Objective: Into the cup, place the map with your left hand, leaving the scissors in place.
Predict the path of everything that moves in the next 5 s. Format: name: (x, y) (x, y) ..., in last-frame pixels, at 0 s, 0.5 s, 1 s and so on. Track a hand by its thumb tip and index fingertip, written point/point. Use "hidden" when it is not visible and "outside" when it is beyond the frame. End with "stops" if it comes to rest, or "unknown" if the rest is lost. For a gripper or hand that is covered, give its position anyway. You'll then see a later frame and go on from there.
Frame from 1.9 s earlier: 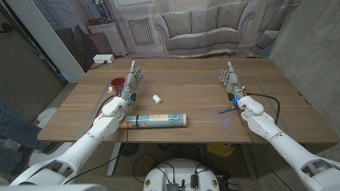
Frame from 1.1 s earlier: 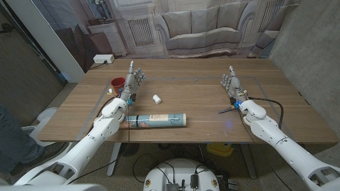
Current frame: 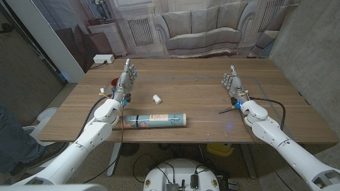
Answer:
left hand: (128, 59)/(133, 65) (127, 59)/(132, 65) (127, 59)/(131, 64) (125, 61)/(129, 64) (125, 62)/(129, 64) (126, 64)/(129, 65) (127, 67)/(129, 67) (129, 70)/(129, 68) (130, 74)/(129, 70) (129, 78)/(129, 73) (129, 81)/(129, 75)
right hand: (232, 66)/(225, 74) (233, 66)/(225, 74) (234, 67)/(226, 74) (234, 67)/(227, 74) (235, 68)/(228, 75) (237, 68)/(230, 75) stops

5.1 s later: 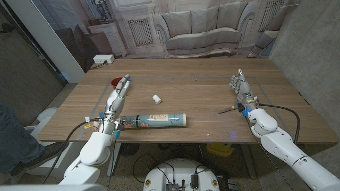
left hand: (129, 82)/(129, 75) (131, 85)/(129, 77) (133, 87)/(129, 78) (136, 90)/(128, 79) (139, 92)/(128, 79) (142, 94)/(128, 80) (144, 96)/(128, 80) (146, 99)/(130, 81) (150, 101)/(133, 83) (154, 104)/(137, 85) (156, 107)/(139, 86)

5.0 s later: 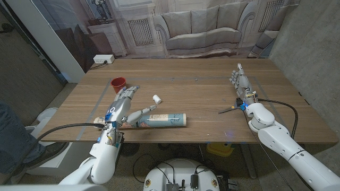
left hand: (156, 107)/(139, 86) (156, 110)/(140, 90) (156, 113)/(141, 92) (156, 116)/(140, 95) (156, 118)/(141, 99) (156, 121)/(142, 101) (152, 124)/(143, 102) (153, 125)/(144, 104) (156, 126)/(146, 106) (159, 127)/(147, 108) (160, 129)/(148, 110)

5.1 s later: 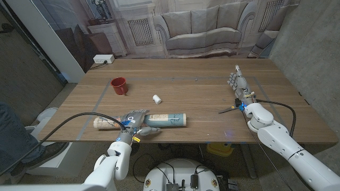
rolled map tube: (140, 121) (140, 121) (140, 121) (139, 121) (137, 122) (135, 123) (134, 122) (134, 120) (133, 118) (131, 115) (128, 111)
left hand: (160, 129)/(149, 111) (161, 129)/(151, 111) (159, 129)/(151, 111) (157, 128)/(151, 111) (156, 127)/(150, 112) (154, 126)/(149, 112) (152, 124)/(148, 110) (152, 122)/(148, 107) (151, 119)/(146, 105) (149, 115)/(143, 102) (145, 110)/(138, 97)

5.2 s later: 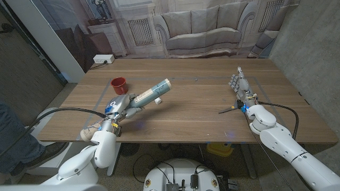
rolled map tube: (126, 109) (122, 104) (119, 100) (115, 97) (110, 94) (107, 90) (105, 87) (104, 84) (104, 82) (105, 79) (105, 78)
left hand: (144, 108)/(135, 95) (139, 103)/(130, 91) (135, 99)/(126, 87) (131, 96)/(121, 84) (127, 93)/(117, 80) (124, 89)/(115, 77) (122, 86)/(114, 74) (121, 83)/(113, 71) (121, 81)/(114, 69) (122, 80)/(116, 67) (122, 78)/(116, 66)
right hand: (239, 67)/(233, 75) (239, 66)/(233, 74) (238, 66)/(232, 74) (238, 67)/(232, 75) (239, 68)/(233, 75) (239, 68)/(233, 75) (240, 68)/(234, 76) (240, 68)/(234, 76) (242, 69)/(236, 76) (247, 70)/(240, 78) (250, 70)/(244, 78)

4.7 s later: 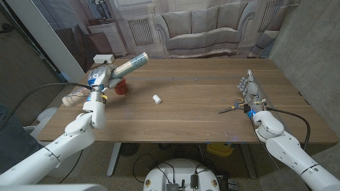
rolled map tube: (106, 79) (104, 77) (104, 76) (106, 74) (109, 74) (112, 76) (112, 79) stops
left hand: (123, 79)/(116, 67) (121, 77)/(115, 66) (121, 76)/(115, 64) (122, 75)/(117, 63) (125, 75)/(121, 64) (127, 77)/(123, 66) (127, 80)/(124, 68) stops
right hand: (249, 70)/(242, 78) (251, 71)/(245, 79) (253, 71)/(246, 79) (255, 72)/(248, 81) stops

